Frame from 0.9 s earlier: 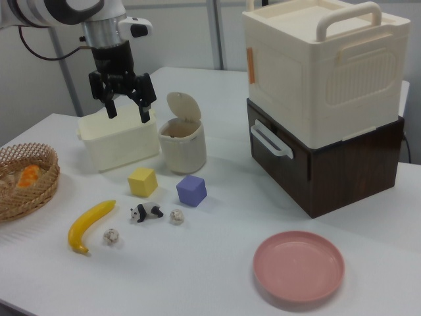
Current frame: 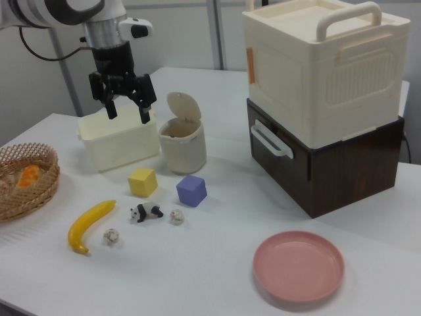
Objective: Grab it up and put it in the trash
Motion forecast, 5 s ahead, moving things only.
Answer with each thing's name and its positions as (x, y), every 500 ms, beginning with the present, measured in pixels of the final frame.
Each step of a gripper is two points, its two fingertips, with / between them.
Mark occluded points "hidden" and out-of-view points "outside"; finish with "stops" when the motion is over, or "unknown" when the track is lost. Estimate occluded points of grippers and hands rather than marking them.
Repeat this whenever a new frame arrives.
white crumpled paper ball: (176, 217) (176, 217) (176, 217) (176, 217) (176, 217) (176, 217) (176, 217) (176, 217) (176, 216) (174, 215) (174, 179)
gripper: (146, 122)/(116, 118) (146, 123)/(115, 119) (146, 123)/(116, 119) (145, 123)/(115, 119) (149, 135)/(119, 130) (158, 149)/(129, 144) (175, 172)/(148, 167) (186, 203)/(160, 197) (183, 214)/(168, 210) (178, 215)/(173, 214) (182, 176)/(178, 175)

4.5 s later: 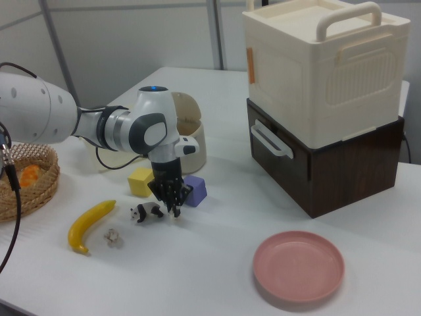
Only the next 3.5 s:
white crumpled paper ball: (174, 216) (174, 180) (173, 144) (173, 119) hidden hidden hidden hidden
gripper: (178, 216)/(173, 214) (182, 177)/(178, 176) (175, 136)/(171, 135) (179, 113)/(172, 112) (186, 110)/(167, 109) (180, 115)/(160, 114) (154, 121)/(127, 120) (137, 132)/(107, 128)

